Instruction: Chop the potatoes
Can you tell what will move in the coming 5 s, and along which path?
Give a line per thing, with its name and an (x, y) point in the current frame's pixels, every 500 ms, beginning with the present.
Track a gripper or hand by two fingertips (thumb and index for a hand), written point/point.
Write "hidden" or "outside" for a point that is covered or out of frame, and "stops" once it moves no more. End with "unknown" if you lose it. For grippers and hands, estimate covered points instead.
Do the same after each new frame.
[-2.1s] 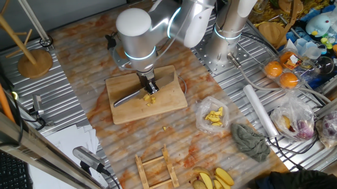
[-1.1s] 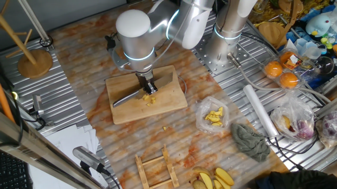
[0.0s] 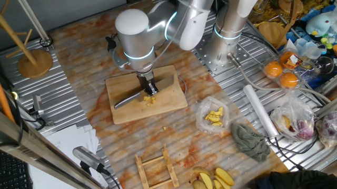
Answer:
steel kitchen knife: (146, 91) (146, 89) (146, 88) (146, 87) (146, 88) (145, 88) (144, 89) (144, 89) (144, 85) stops
yellow potato chunk: (147, 98) (146, 97) (146, 96) (146, 95) (145, 95) (145, 95) (144, 95) (143, 95) (143, 92) stops
small potato wedge: (145, 98) (145, 97) (145, 95) (144, 94) (144, 94) (143, 95) (142, 95) (141, 95) (142, 92) stops
human hand: outside outside outside outside outside outside outside (214, 149)/(208, 137) (195, 118)/(187, 106) (186, 107)/(179, 94) (184, 109)/(180, 96)
gripper: (151, 95)/(150, 95) (151, 91)/(151, 91) (150, 92)/(150, 92) (150, 92)/(150, 92) (149, 91)/(149, 91) (149, 90)/(149, 90) (148, 91)/(148, 91) (148, 94)/(148, 94) (149, 92)/(149, 91) (149, 83)/(149, 83) (147, 85)/(147, 84)

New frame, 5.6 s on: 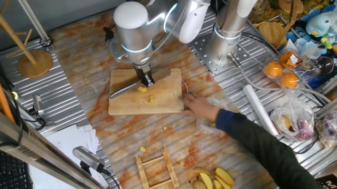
human hand: (182, 112)/(180, 98) (227, 178)/(220, 168) (243, 185)/(240, 180) (247, 188)/(244, 184) stops

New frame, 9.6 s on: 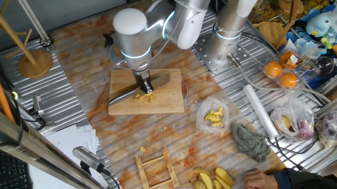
steel kitchen knife: (142, 88) (144, 86) (141, 85) (140, 85) (139, 86) (141, 84) (143, 84) (144, 81) (143, 85) (142, 93) (142, 104)
small potato wedge: (137, 96) (140, 92) (136, 92) (135, 93) (134, 93) (137, 92) (139, 91) (141, 88) (140, 92) (138, 100) (138, 112)
gripper: (146, 92)/(146, 92) (149, 89)/(149, 89) (145, 89)/(145, 89) (143, 90)/(143, 89) (143, 90)/(142, 90) (144, 89)/(144, 89) (146, 88)/(146, 88) (148, 85)/(148, 85) (146, 91)/(146, 91) (147, 93)/(147, 93) (147, 103)/(147, 103)

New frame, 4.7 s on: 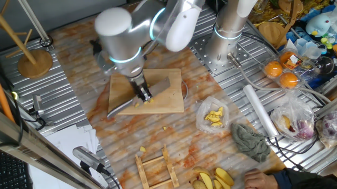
steel kitchen knife: (141, 97) (143, 108) (147, 114) (147, 111) (148, 104) (149, 102) (148, 104) stops
small potato wedge: (137, 105) (140, 117) (143, 122) (143, 118) (144, 112) (148, 112) (152, 116) (154, 119) stops
human hand: (248, 188)/(245, 186) (247, 188)/(244, 185) (199, 162)/(188, 153) (166, 138)/(154, 129) (162, 133)/(152, 122) (186, 145)/(177, 134) (227, 166)/(218, 156) (251, 178)/(242, 170) (249, 178)/(241, 172) stops
gripper: (146, 100)/(146, 100) (149, 111)/(148, 111) (152, 117)/(152, 117) (152, 114)/(152, 114) (153, 105)/(153, 105) (153, 105)/(153, 105) (153, 108)/(153, 107) stops

